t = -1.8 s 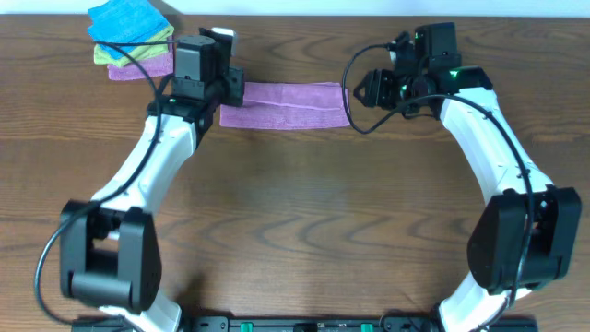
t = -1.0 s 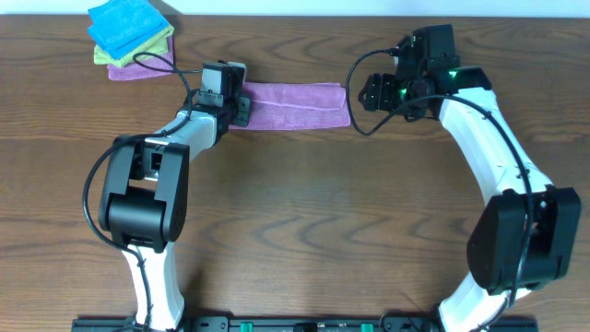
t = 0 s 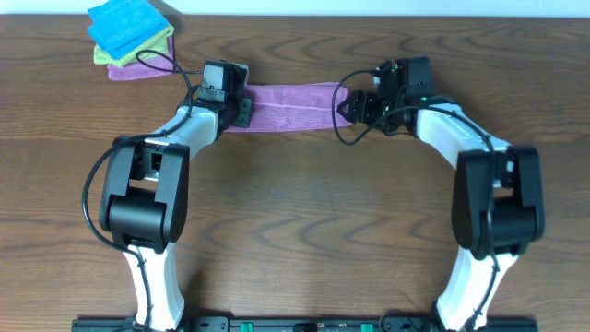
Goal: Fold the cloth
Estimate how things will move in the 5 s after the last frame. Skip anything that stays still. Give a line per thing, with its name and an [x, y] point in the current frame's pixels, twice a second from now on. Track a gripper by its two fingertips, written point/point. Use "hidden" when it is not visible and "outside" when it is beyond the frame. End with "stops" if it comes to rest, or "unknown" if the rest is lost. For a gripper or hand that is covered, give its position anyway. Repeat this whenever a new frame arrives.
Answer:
purple cloth: [287, 107] [287, 107] [287, 106] [286, 106] [277, 103] [267, 101] [262, 102] [256, 103] stops
robot's left gripper: [240, 107]/[241, 107] [241, 106]/[242, 106] [242, 105]/[243, 106] [242, 105]/[243, 106] [242, 105]/[243, 105] [242, 99]/[242, 99] [217, 83]/[218, 83] [153, 85]/[154, 85] stops
robot's right gripper: [338, 108]/[361, 116] [332, 99]/[350, 108] [335, 103]/[339, 105] [335, 94]/[335, 94] [294, 76]/[294, 76] [291, 78]/[291, 78] [273, 91]/[273, 91] [252, 97]/[252, 97] [249, 102]/[249, 102] [248, 94]/[248, 94] [222, 91]/[249, 92]

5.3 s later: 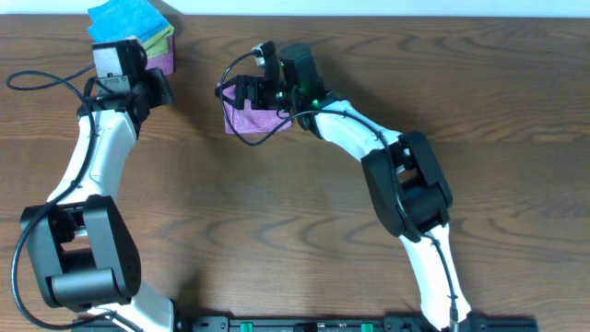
robot's left gripper: [154, 83]/[155, 83] [154, 83]/[155, 83] [153, 83]/[155, 83] [153, 83]/[155, 82] [153, 83]/[155, 83] [152, 84]/[157, 82] [162, 87]/[167, 85] [195, 109]/[199, 108] [214, 110]/[221, 109] [213, 118]/[233, 113] [215, 110]/[237, 101]
robot's right gripper: [215, 92]/[240, 94] [213, 93]/[239, 95] [212, 93]/[238, 94] [211, 97]/[237, 99] [212, 97]/[239, 99] [225, 45]/[246, 49] [299, 71]/[341, 66] [356, 94]/[408, 79] [405, 205]/[461, 191] [401, 211]/[454, 196] [393, 207]/[444, 193]

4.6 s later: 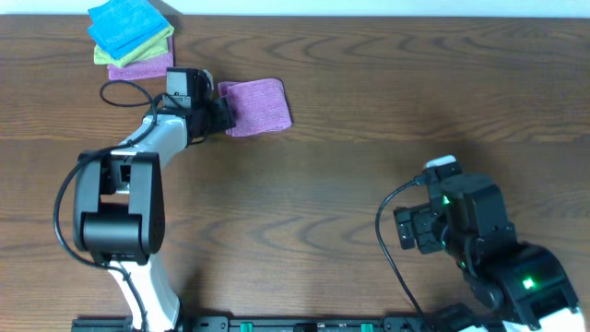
purple cloth: [254, 108] [256, 108] [257, 107] [259, 104] [261, 87] [216, 42] [158, 11] [145, 11] [141, 23] [127, 34] [122, 38]
robot's left gripper: [214, 117]/[235, 111] [217, 112]/[239, 103] [224, 108]/[243, 97] [244, 109]/[247, 107] [253, 97]/[254, 97] [206, 5]/[206, 5] outside outside [109, 13]/[110, 13] [63, 24]/[104, 13] [63, 29]/[104, 17]

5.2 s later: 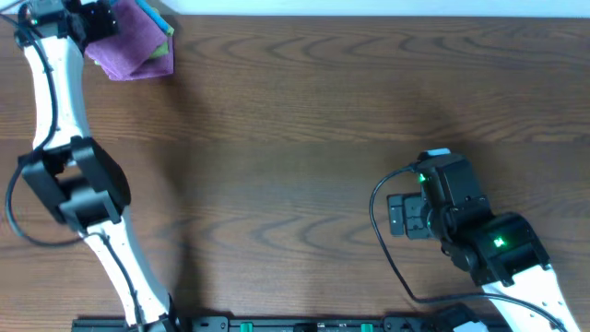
robot's left gripper: [64, 22]/[108, 11] [38, 25]/[111, 17] outside/[84, 122] [2, 155]/[93, 144] [5, 168]/[91, 153] [65, 158]/[131, 148] [109, 175]/[163, 167] [125, 180]/[173, 172] [128, 187]/[175, 178] [129, 193]/[176, 184] [128, 193]/[175, 185]
robot's right gripper: [395, 203]/[447, 198] [432, 210]/[493, 208] [449, 239]/[511, 237] [449, 244]/[511, 242] stops

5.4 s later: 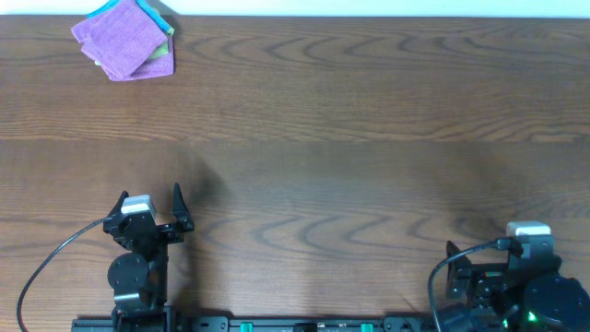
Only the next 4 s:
robot's right gripper: [449, 244]/[511, 242] [449, 244]/[511, 242] [449, 244]/[511, 242] [466, 251]/[530, 251] [464, 233]/[527, 239] [432, 206]/[484, 212] stops

